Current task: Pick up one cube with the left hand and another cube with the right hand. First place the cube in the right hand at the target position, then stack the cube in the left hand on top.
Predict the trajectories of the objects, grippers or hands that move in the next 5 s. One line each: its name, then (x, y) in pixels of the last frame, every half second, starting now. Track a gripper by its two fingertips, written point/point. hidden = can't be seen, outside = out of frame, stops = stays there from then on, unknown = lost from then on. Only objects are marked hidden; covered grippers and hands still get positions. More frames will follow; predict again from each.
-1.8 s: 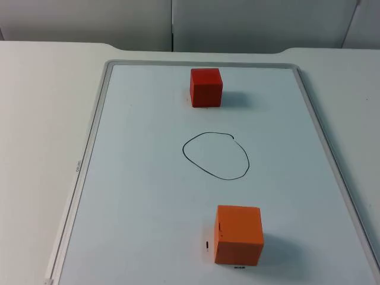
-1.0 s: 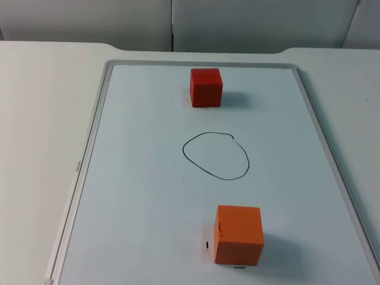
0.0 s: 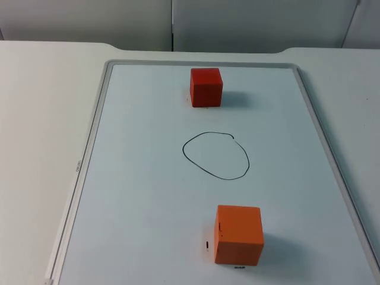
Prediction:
red cube: (206, 87) (206, 87) (206, 87) (206, 87) (206, 87) (206, 87) (210, 73) hidden hidden (119, 41) (73, 51)
robot's left gripper: outside (150, 1)/outside (197, 41)/(249, 38) (190, 66)/(239, 63) (190, 85)/(237, 82) (191, 91)/(237, 88) (201, 89)/(228, 87) outside outside (113, 6)/(154, 13) (10, 82)/(53, 98)

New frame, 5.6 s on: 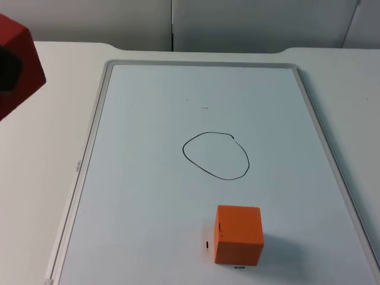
red cube: (4, 66) (4, 66) (3, 68) (3, 79) (2, 83) stops
orange cube: (238, 235) (238, 235) (238, 235) (238, 235) (238, 235) (239, 233) (238, 220) (263, 141) (353, 34) hidden (379, 151)
robot's right gripper: outside outside (287, 150)/(313, 99) (254, 251)/(265, 188) (226, 252)/(236, 195) (233, 259)/(239, 210) (235, 247)/(238, 215) (246, 162)/(256, 128) (376, 26)/outside outside outside

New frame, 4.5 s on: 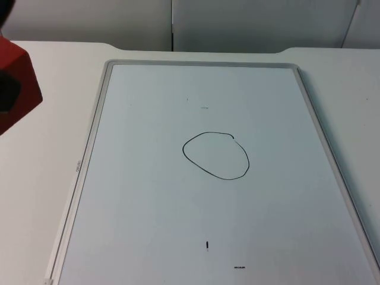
red cube: (2, 85) (2, 85) (2, 85) (2, 85) (2, 85) (2, 85) (2, 85) (2, 85) (2, 85) (19, 77) (104, 57)
orange cube: hidden (379, 151) (313, 125) (244, 104) (239, 146) (225, 146) stops
robot's left gripper: outside outside outside outside outside outside outside outside outside outside (86, 47)/(123, 67)
robot's right gripper: outside outside (299, 128)/(332, 111) (228, 108)/(256, 95) (225, 152)/(249, 139) (211, 153)/(235, 141) (211, 152)/(234, 140) (193, 35)/(246, 17) outside stops

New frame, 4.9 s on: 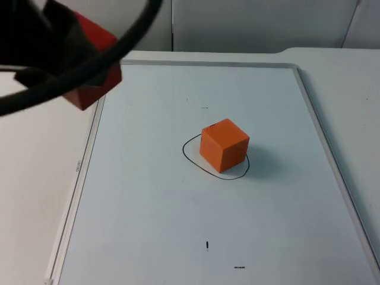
red cube: (81, 60) (193, 46) (206, 77) (219, 108) (224, 120) stops
robot's left gripper: (61, 51)/(99, 72) (188, 43)/(218, 57) (219, 95)/(245, 109) (218, 111)/(244, 124) (218, 114)/(243, 128) (218, 113)/(242, 128) (218, 113)/(251, 129) (226, 70)/(264, 85) outside outside outside

